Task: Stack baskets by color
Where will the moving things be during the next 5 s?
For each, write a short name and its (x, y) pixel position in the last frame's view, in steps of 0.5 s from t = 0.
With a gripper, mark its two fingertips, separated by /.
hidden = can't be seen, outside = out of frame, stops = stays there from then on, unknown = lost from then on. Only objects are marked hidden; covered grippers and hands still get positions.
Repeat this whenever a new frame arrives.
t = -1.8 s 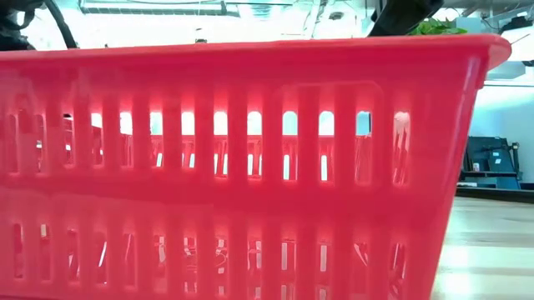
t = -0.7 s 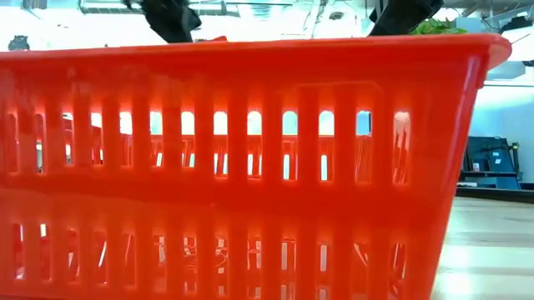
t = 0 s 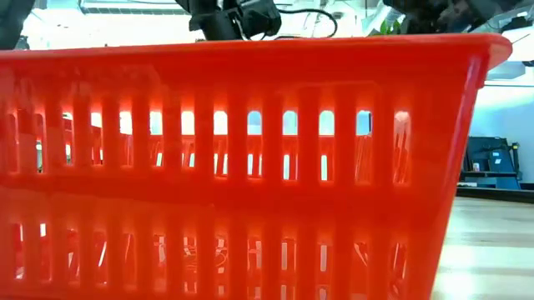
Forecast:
left gripper: (240, 103)/(247, 102) (242, 137)/(249, 137) (240, 148)/(249, 148) (240, 123)/(255, 121) (240, 97)/(261, 95) (178, 54)/(190, 51) (60, 59)/(78, 58) (8, 76)/(27, 76) (0, 108)/(19, 108) (0, 143)/(14, 143) (19, 114)/(28, 113)
right gripper: (360, 67)/(370, 73) (350, 73)/(360, 80) (349, 75)/(359, 82) (349, 75)/(359, 82) (349, 75)/(359, 82) (350, 75)/(360, 82) (350, 74)/(360, 81) (348, 72)/(358, 79) stops

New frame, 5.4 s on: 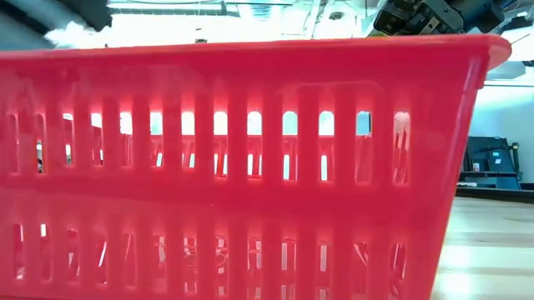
clear plastic bin: (33, 58) (116, 30) (204, 23) (252, 37) (255, 51) (257, 65) (259, 73) hidden hidden hidden hidden
left gripper: (43, 63)/(52, 62) (157, 58)/(166, 56) (242, 57)/(249, 55) (249, 73)/(256, 73) (249, 84)/(256, 84) (249, 95)/(256, 95) (249, 112)/(256, 112) (249, 137)/(256, 137) (246, 137)/(255, 137) (239, 130)/(261, 130) (229, 88)/(248, 87)

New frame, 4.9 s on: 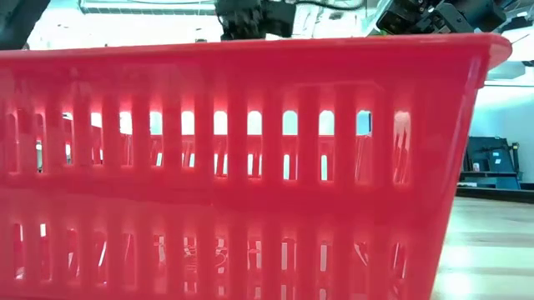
black slotted plastic basket: hidden hidden hidden hidden hidden hidden hidden (511, 85) (384, 44) (286, 23) (261, 35)
left gripper: (236, 98)/(258, 98) (201, 45)/(208, 43) (173, 43)/(181, 38) (180, 55)/(189, 52) (180, 56)/(189, 52) (175, 59)/(183, 55) (172, 59)/(181, 56) (172, 59)/(181, 56) (173, 60)/(181, 57) (191, 55)/(199, 52) (213, 51)/(221, 47)
right gripper: (348, 72)/(358, 78) (348, 73)/(358, 80) (360, 73)/(372, 82) (455, 73)/(472, 83) (496, 79)/(511, 92) outside outside (513, 77)/(521, 82) (404, 54)/(411, 58) (301, 37)/(307, 41) (272, 43)/(277, 47)

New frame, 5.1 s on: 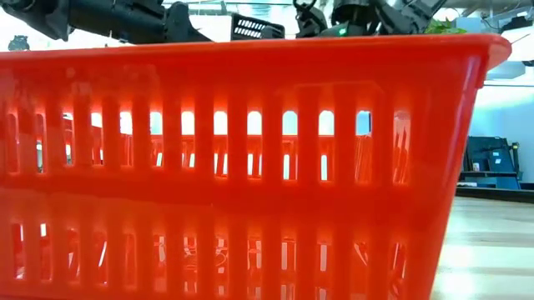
black slotted plastic basket: (258, 38) (249, 39) (245, 39) (239, 37) (234, 37) (216, 40) (176, 66) (131, 111) (124, 142) (125, 161) (127, 171)
left gripper: (217, 50)/(225, 47) (229, 48)/(240, 42) (234, 45)/(247, 40) (237, 40)/(249, 37) (236, 38)/(243, 37) (213, 39)/(219, 38) (167, 58)/(173, 57) (131, 101)/(137, 100) (122, 132)/(129, 132) (118, 149)/(125, 150) (112, 156)/(123, 158)
right gripper: (269, 45)/(274, 49) (260, 47)/(265, 51) (257, 47)/(262, 51) (253, 45)/(258, 49) (250, 44)/(257, 51) (246, 43)/(258, 53) (256, 44)/(269, 54) (283, 52)/(295, 60) (295, 57)/(307, 66) stops

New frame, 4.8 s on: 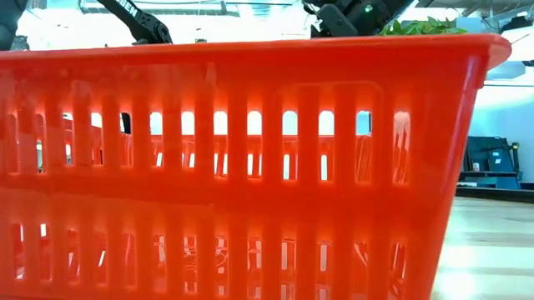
red slotted plastic basket: (227, 173) (227, 173) (227, 173) (227, 173) (227, 173) (227, 173) (227, 173) (227, 173) (227, 173) (227, 173) (232, 162)
left gripper: (114, 157)/(122, 158) (108, 154)/(124, 157) (110, 150)/(128, 152) (113, 157)/(132, 160) (117, 165)/(135, 167) (125, 157)/(143, 159) (156, 111)/(174, 110) (158, 53)/(173, 51) (140, 12)/(149, 8) (137, 36)/(147, 25) (132, 60)/(144, 41)
right gripper: (297, 58)/(310, 67) (297, 58)/(310, 67) (295, 59)/(308, 67) (295, 58)/(308, 67) (295, 58)/(308, 66) (295, 58)/(307, 66) (295, 52)/(309, 60) (310, 35)/(343, 46) (326, 28)/(381, 43) (305, 87)/(353, 99) (289, 134)/(328, 143)

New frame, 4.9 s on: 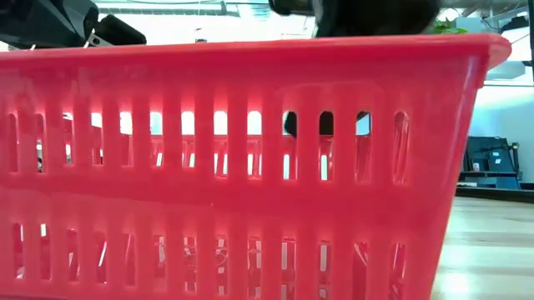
red slotted plastic basket: (227, 173) (252, 119) (280, 39) hidden (275, 30) (248, 55) (238, 78) (258, 105) (269, 118) (268, 129) (264, 145)
left gripper: (135, 55)/(146, 38) (118, 79)/(137, 51) (105, 96)/(131, 58) (135, 63)/(150, 20) (189, 32)/(198, 18) (184, 70)/(193, 67) (177, 88)/(185, 84) (176, 89)/(184, 84) (176, 89)/(184, 84) (178, 86)/(186, 81) (182, 81)/(190, 77)
right gripper: (289, 133)/(330, 143) (291, 136)/(317, 141) (298, 71)/(312, 73) outside (300, 40)/(307, 43) (270, 64)/(275, 69) (256, 85)/(262, 89) (273, 107)/(279, 110) (284, 118)/(291, 120) (285, 127)/(292, 129) (285, 142)/(293, 144)

